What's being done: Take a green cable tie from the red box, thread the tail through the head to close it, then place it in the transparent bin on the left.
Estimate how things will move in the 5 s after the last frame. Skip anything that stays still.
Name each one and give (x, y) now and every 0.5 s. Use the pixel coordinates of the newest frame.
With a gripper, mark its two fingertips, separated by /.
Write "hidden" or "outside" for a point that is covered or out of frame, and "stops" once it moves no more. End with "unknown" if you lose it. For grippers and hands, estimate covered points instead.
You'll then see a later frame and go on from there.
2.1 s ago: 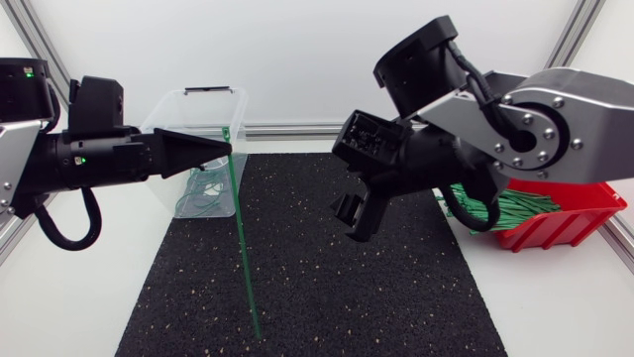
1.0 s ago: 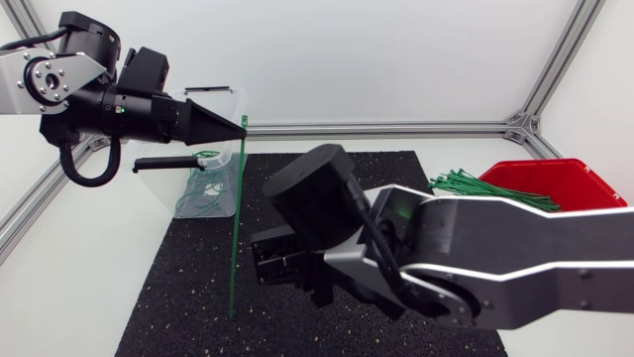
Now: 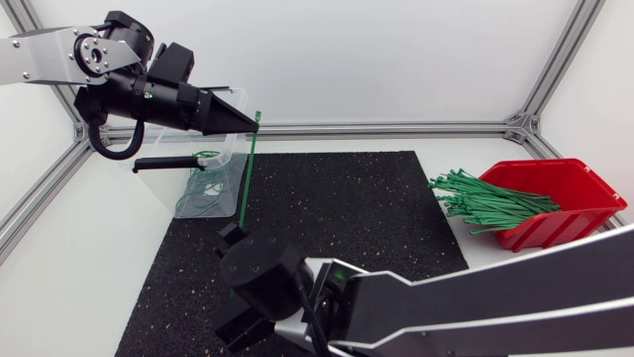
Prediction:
green cable tie: (244, 208) (243, 210) (240, 211) (240, 211) (243, 211) (242, 212) (242, 212) (242, 213) (242, 219) (239, 226) (236, 234)
robot's left gripper: (259, 131)/(259, 131) (257, 133)/(257, 133) (257, 136)/(257, 136) (258, 137)/(258, 137) (258, 138)/(258, 138) (258, 139)/(258, 139) (258, 140)/(258, 140) (258, 142)/(258, 142) (257, 145)/(257, 145) (248, 147)/(248, 147) (244, 152)/(244, 152)
robot's right gripper: (250, 270)/(227, 240) (237, 281)/(223, 267) (228, 285)/(219, 277) (227, 282)/(219, 276) (231, 279)/(225, 274) (228, 271)/(223, 267) (229, 275)/(224, 271) (228, 276)/(223, 272) (224, 275)/(224, 275) (220, 276)/(220, 276) (219, 276)/(219, 276)

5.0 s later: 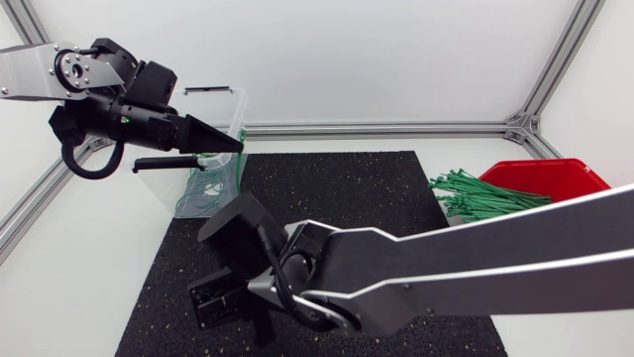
green cable tie: (236, 234) (238, 230) (240, 227) (257, 222) (278, 218) (292, 215) (302, 212) (311, 209) (312, 201) (313, 197) (313, 196)
robot's left gripper: (244, 152)/(244, 152) (243, 151)/(243, 151) (245, 160)/(245, 160) (232, 153)/(232, 153) (241, 158)/(241, 158) (273, 184)/(273, 184) (283, 193)/(283, 193) (289, 187)/(289, 187) (292, 177)/(292, 177) (293, 172)/(293, 172) (298, 177)/(298, 177)
robot's right gripper: (219, 276)/(219, 276) (231, 278)/(231, 278) (214, 309)/(214, 309) (237, 245)/(237, 245) (265, 224)/(265, 224) (311, 212)/(311, 212) (315, 228)/(315, 228) (313, 207)/(313, 207) (312, 198)/(312, 198) stops

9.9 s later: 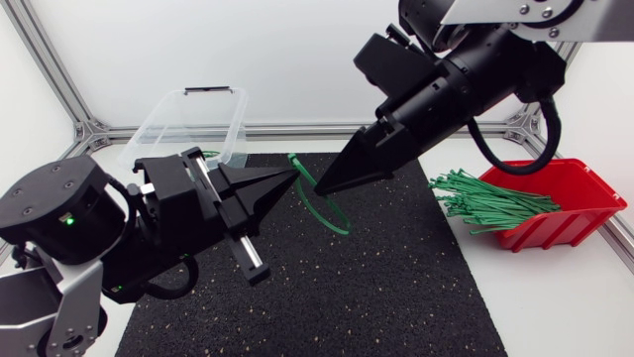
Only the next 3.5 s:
robot's left gripper: (300, 173)/(300, 174) (303, 175)/(303, 175) (303, 174)/(303, 175) (304, 179)/(304, 179) (299, 182)/(299, 182) (299, 183)/(299, 184) (299, 182)/(299, 182) (304, 189)/(305, 189)

